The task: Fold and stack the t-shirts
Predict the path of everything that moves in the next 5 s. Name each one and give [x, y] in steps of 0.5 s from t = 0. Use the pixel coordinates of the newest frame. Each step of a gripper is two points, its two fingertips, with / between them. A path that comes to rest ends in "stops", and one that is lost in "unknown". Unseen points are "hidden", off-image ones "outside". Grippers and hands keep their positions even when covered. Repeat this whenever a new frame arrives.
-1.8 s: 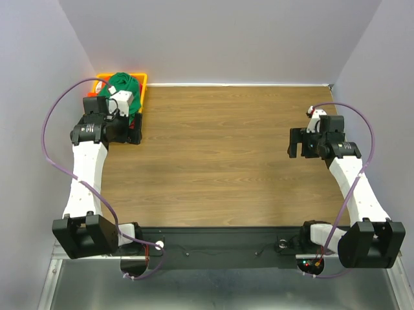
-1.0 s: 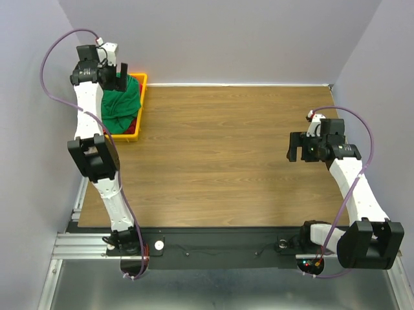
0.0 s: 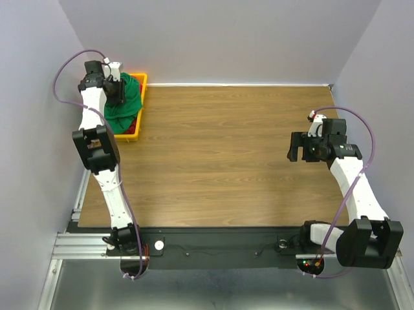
green t-shirt: [120, 105] [117, 101] [153, 75] [213, 138] [226, 157] [226, 157] [224, 157] [221, 158] stops
robot's left gripper: [118, 101]/[125, 102] [118, 91]/[118, 91] [146, 31]/[146, 31] [162, 96]/[177, 103] [163, 146]/[175, 155] [178, 158]/[187, 169] [172, 165]/[172, 165] [167, 142]/[176, 151] [169, 140]/[179, 149] [168, 141]/[178, 149] [159, 132]/[170, 138]
robot's right gripper: [289, 155]/[309, 155] [289, 155]/[310, 155] [288, 150]/[309, 150] [288, 146]/[309, 144] [282, 161]/[297, 159] [272, 173]/[283, 172] [282, 167]/[282, 167] [279, 151]/[290, 151] [268, 131]/[278, 132] [261, 132]/[270, 131] [245, 127]/[245, 127]

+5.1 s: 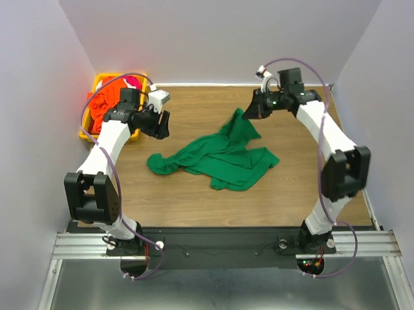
green t-shirt: [220, 155] [208, 176] [215, 181] [216, 180] [217, 180] [218, 182] [221, 184] [224, 187] [224, 188] [224, 188] [225, 184]
robot's left gripper: [158, 128]/[169, 134] [157, 131]/[168, 136] [151, 156]/[162, 161] [149, 162]/[159, 166] [153, 162]/[159, 164] [158, 157]/[164, 158] [164, 133]/[164, 133] [159, 146]/[159, 146] stops
robot's right gripper: [242, 118]/[242, 118] [206, 204]/[205, 200] [245, 151]/[252, 146] [250, 155]/[258, 150] [258, 154]/[269, 146] [265, 149]/[265, 149] [248, 163]/[248, 163] [254, 191]/[257, 179] [246, 164]/[254, 159] [241, 168]/[245, 167] [248, 159]/[248, 159]

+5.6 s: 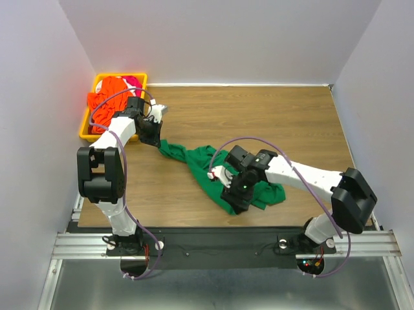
green t-shirt: [226, 178] [226, 178] [226, 178] [227, 177] [230, 170] [230, 170] [229, 170] stops
robot's right gripper: [237, 210]/[240, 198] [231, 183]/[236, 174] [232, 196]/[237, 188] [239, 183]/[239, 183] [233, 152]/[233, 152] [222, 158]/[230, 151] [242, 156]/[246, 150] [233, 159]/[234, 158] [205, 190]/[207, 184] [206, 184]/[210, 175] [205, 188]/[209, 181]

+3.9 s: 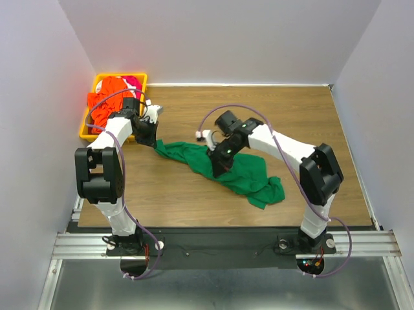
green t-shirt: [229, 170] [228, 171] [227, 172] [226, 172] [226, 172] [226, 172] [229, 167] [233, 159] [242, 154] [248, 165] [243, 171]
robot's left gripper: [156, 146]/[156, 146] [156, 146]/[156, 146] [156, 146]/[156, 146] [154, 146]/[154, 146] [154, 146]/[154, 146] [154, 146]/[154, 146] [154, 146]/[154, 146] [152, 140]/[152, 140] [148, 125]/[148, 125] [172, 139]/[172, 139] [189, 189]/[188, 191]
robot's right gripper: [214, 176]/[214, 176] [206, 186]/[210, 177] [205, 187]/[209, 179] [201, 194]/[204, 187] [206, 195]/[206, 194] [209, 198]/[211, 192] [212, 189]/[212, 189] [282, 128]/[282, 128] [318, 121]/[318, 121] [318, 113]/[318, 113] [311, 145]/[311, 145]

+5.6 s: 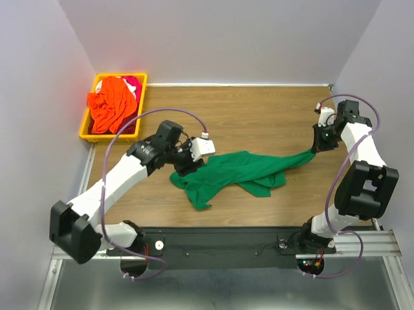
green t-shirt: [235, 173] [237, 173] [240, 172] [248, 169] [245, 169] [245, 169] [245, 169] [245, 169] [243, 165] [237, 142] [243, 101]
robot's left gripper: [193, 158]/[196, 170] [200, 188]/[201, 201] [197, 201]/[197, 206] [179, 171]/[179, 172] [156, 144]/[164, 154] [188, 148]/[200, 162] [190, 153]/[199, 163] [191, 156]/[196, 162] [191, 158]/[191, 158] [160, 102]/[160, 102] [134, 61]/[134, 61]
robot's right gripper: [313, 151]/[313, 151] [315, 152]/[315, 152] [316, 152]/[316, 152] [321, 145]/[321, 145] [311, 151]/[311, 151] [311, 152]/[311, 152] [312, 152]/[312, 152] [312, 154]/[312, 154] [313, 154]/[313, 154] [326, 120]/[326, 120] [370, 59]/[370, 59]

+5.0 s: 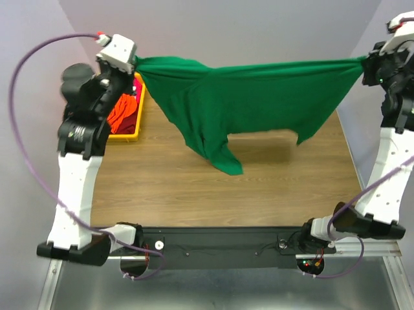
green t-shirt: [243, 101] [236, 103] [249, 170] [243, 187] [238, 169] [238, 157] stops
robot's left gripper: [134, 61]/[134, 61] [50, 85]/[50, 85] [112, 96]/[112, 96] [164, 132]/[164, 132] [172, 103]/[172, 103] [170, 102]/[174, 105] [161, 116]/[165, 119] [174, 159]/[176, 161] [173, 166]/[174, 167] [167, 167]/[169, 169] [177, 166]/[178, 168]
robot's right gripper: [370, 59]/[370, 59] outside [386, 62]/[386, 62] [311, 128]/[311, 128] [306, 111]/[306, 111] [305, 110]/[313, 108] [315, 120]/[324, 117] [302, 169]/[306, 167] [304, 177]/[308, 175] stops

